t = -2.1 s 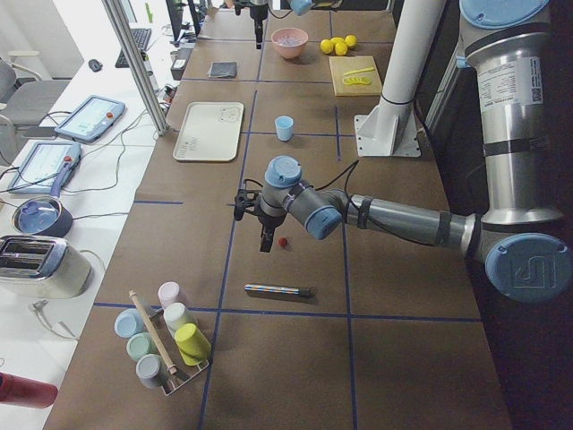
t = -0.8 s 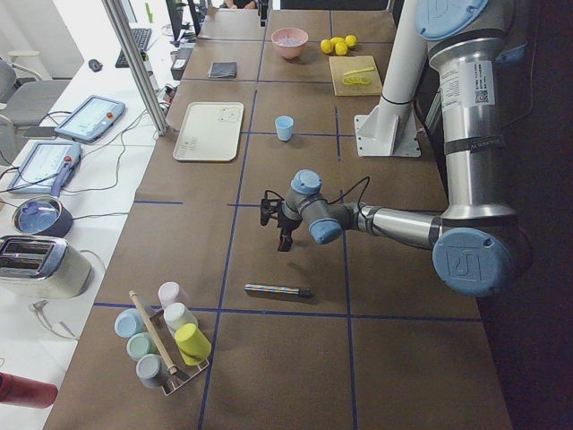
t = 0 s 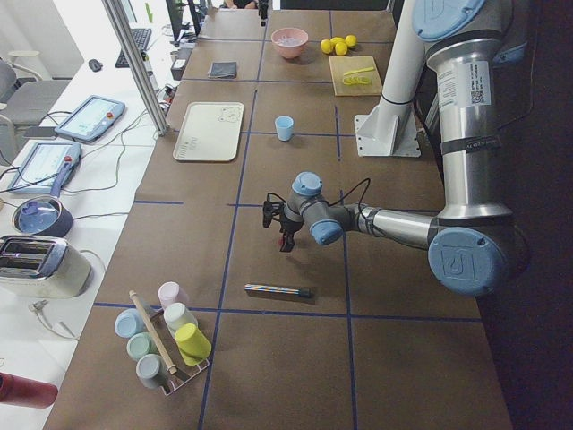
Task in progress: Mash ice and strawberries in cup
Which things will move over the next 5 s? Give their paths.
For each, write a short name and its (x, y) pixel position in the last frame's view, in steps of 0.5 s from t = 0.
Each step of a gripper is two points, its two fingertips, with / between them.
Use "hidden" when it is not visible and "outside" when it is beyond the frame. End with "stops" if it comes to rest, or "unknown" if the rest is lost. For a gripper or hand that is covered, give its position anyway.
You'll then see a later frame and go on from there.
red strawberry: (283, 242) (283, 242) (283, 242) (283, 239) (281, 215) (280, 177) (279, 137) (278, 107) hidden hidden hidden
robot's left gripper: (283, 251)/(283, 233) (283, 250)/(283, 236) (283, 249)/(283, 236) (282, 247)/(282, 239) (284, 228)/(284, 221) (274, 169)/(274, 162) (280, 124)/(278, 118) (279, 113)/(277, 107) (280, 118)/(278, 113) stops
robot's right gripper: (263, 28)/(261, 18) (264, 28)/(261, 18) (264, 28)/(262, 18) (264, 27)/(262, 18) (268, 25)/(266, 16) (271, 17)/(269, 9) (278, 7)/outside (285, 8)/(282, 1) stops

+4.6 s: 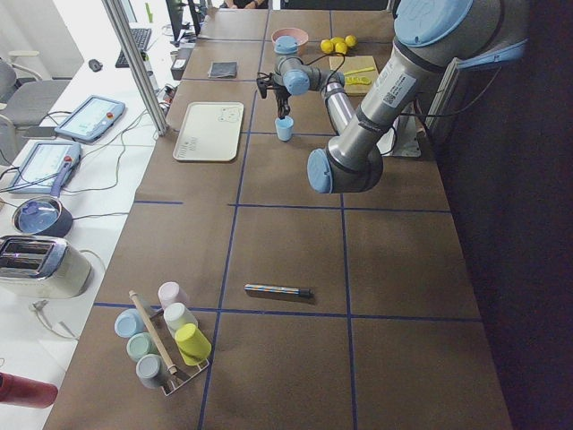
robot's left gripper: (282, 120)/(280, 115) (283, 121)/(279, 111) (282, 122)/(277, 107) (270, 135)/(267, 120) (250, 159)/(251, 142) (238, 207)/(243, 187) (246, 257)/(254, 234) (253, 280)/(257, 254) (257, 295)/(260, 270) (261, 303)/(264, 278) (263, 301)/(266, 276)

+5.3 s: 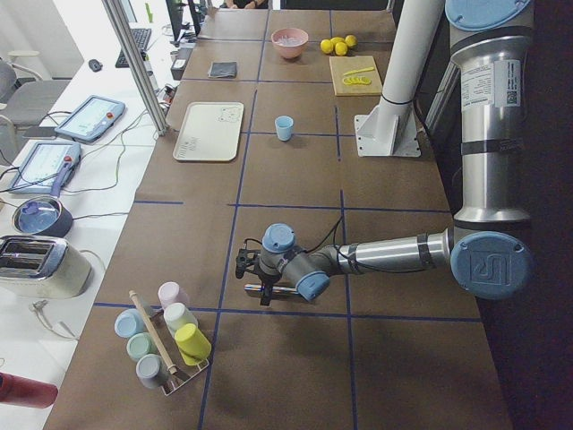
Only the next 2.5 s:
steel muddler with black tip: (278, 290) (279, 289) (279, 283) (272, 253) (257, 197) (242, 141)
robot's left gripper: (264, 301)/(267, 277) (265, 301)/(268, 279) (266, 295)/(267, 285) (260, 270)/(262, 262) (241, 213)/(245, 206) (227, 140)/(231, 134)

